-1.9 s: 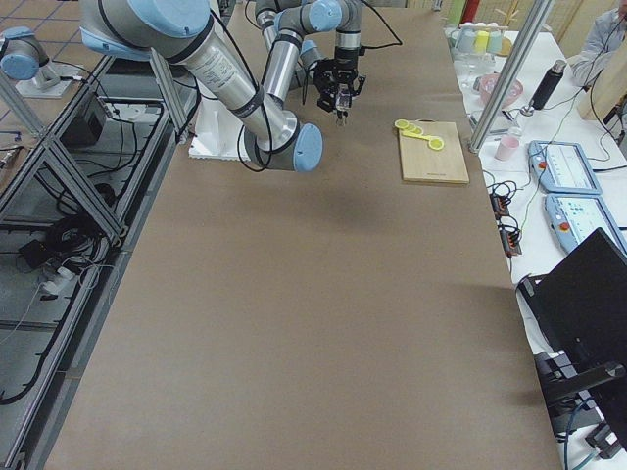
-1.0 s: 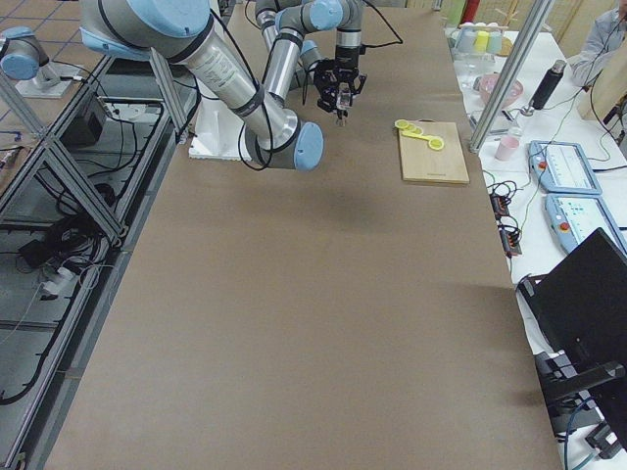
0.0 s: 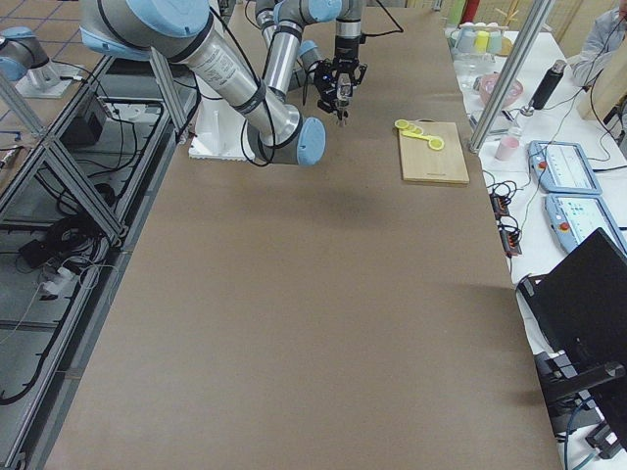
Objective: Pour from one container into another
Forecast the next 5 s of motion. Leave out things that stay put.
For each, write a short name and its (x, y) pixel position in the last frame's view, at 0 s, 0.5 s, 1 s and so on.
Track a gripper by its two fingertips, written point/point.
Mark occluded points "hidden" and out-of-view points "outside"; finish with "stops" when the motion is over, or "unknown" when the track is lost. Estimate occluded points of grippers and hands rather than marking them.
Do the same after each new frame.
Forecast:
small clear glass cup: (345, 89) (347, 80) (350, 71) (353, 87) (365, 103) (377, 118) hidden hidden hidden hidden hidden
steel jigger: (342, 115) (344, 113) (347, 111) (364, 97) hidden hidden hidden (397, 54) (406, 39) (394, 50) (382, 61)
robot's left gripper: (347, 117)/(342, 119) (347, 117)/(342, 119) (352, 114)/(347, 116) (369, 99)/(365, 102) (377, 86)/(373, 89) (386, 75)/(382, 78) (395, 65)/(391, 69) (403, 55)/(401, 58) (411, 42)/(411, 44) (402, 48)/(402, 51) (387, 61)/(388, 64)
robot's right gripper: (337, 97)/(350, 98) (339, 88)/(352, 90) (343, 78)/(357, 80) (345, 91)/(359, 94) (356, 107)/(371, 109) (371, 125)/(386, 128) (392, 154)/(407, 158) (396, 167)/(411, 170) (397, 167)/(412, 169) (388, 173)/(403, 175) (374, 177)/(388, 179)

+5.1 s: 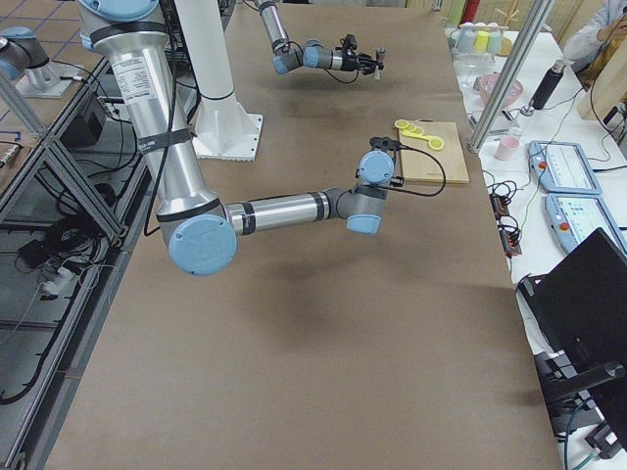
steel jigger: (379, 64) (371, 70) (367, 74) (364, 77) (363, 81) (362, 85) stops
robot's left gripper: (383, 64)/(384, 67) (372, 72)/(373, 75) (369, 73)/(371, 76) (367, 76)/(368, 79) (367, 82)/(368, 85) (367, 84)/(369, 87) (367, 85)/(369, 88) stops
robot's right gripper: (374, 180)/(388, 182) (371, 199)/(385, 202) (364, 208)/(378, 211) (367, 205)/(380, 208) (360, 202)/(373, 204) (355, 201)/(368, 204) (356, 201)/(368, 203) (357, 200)/(370, 202) (352, 199)/(376, 203) (357, 196)/(381, 201) (362, 189)/(386, 196)

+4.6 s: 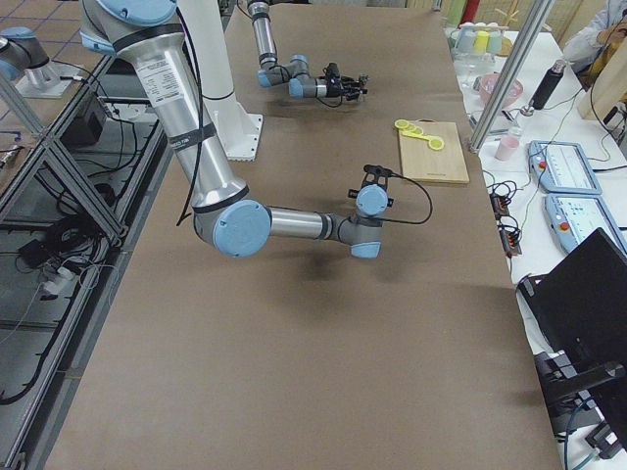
robot's left gripper: (365, 85)/(367, 91) (363, 84)/(367, 93) (359, 81)/(364, 94) (353, 78)/(357, 90) (349, 70)/(352, 81) (347, 54)/(350, 65) (350, 47)/(352, 57) (360, 38)/(359, 50) (383, 24)/(377, 39) (387, 25)/(381, 37) (380, 21)/(379, 29)
robot's right gripper: (358, 195)/(382, 201) (362, 189)/(387, 196) (364, 189)/(388, 196) (372, 197)/(397, 206) (392, 205)/(415, 218) (416, 231)/(434, 252) (426, 260)/(435, 287) (392, 292)/(396, 322) (349, 307)/(346, 340) (348, 312)/(345, 347) (345, 313)/(342, 349)

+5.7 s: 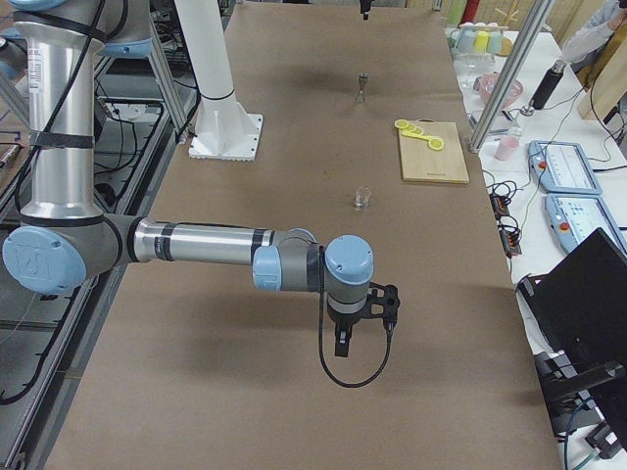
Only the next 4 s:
robot's left gripper: (363, 15)/(365, 21) (360, 6)/(362, 11) outside/(357, 5) (355, 0)/(353, 6) outside stops

